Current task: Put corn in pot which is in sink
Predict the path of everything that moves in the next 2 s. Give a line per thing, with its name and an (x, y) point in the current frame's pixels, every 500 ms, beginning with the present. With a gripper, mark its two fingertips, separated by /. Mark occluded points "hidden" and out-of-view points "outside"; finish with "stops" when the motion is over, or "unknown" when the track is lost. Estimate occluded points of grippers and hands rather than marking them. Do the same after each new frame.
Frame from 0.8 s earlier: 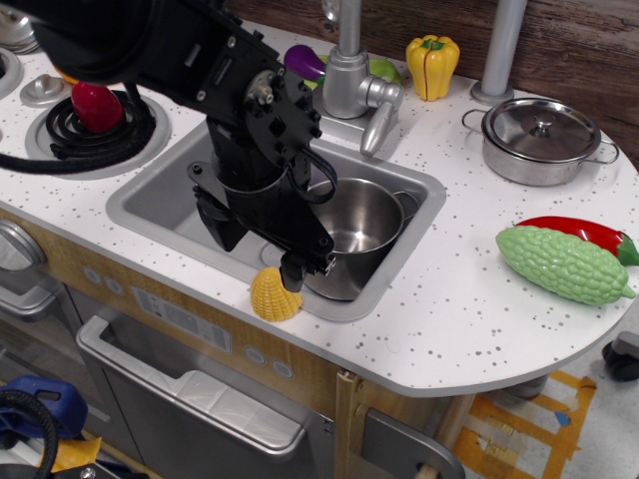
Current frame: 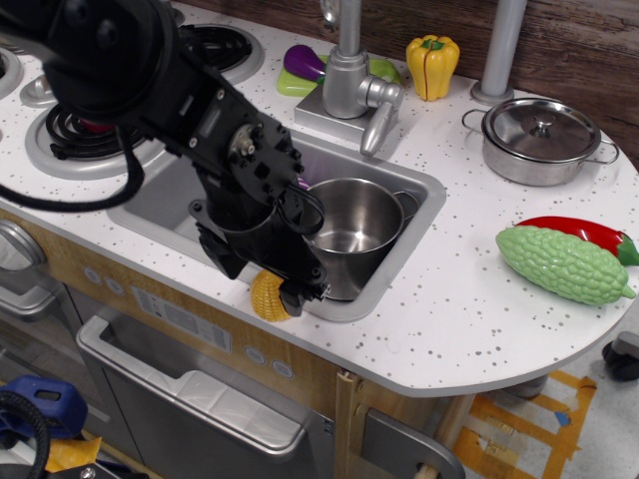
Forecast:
yellow toy corn: (276, 294) (277, 283) (280, 265) (297, 238) (323, 205)
black robot gripper: (233, 276)/(293, 312) (244, 271)/(298, 303) (256, 255)/(301, 283) (277, 229)/(317, 254) (306, 196)/(341, 220)

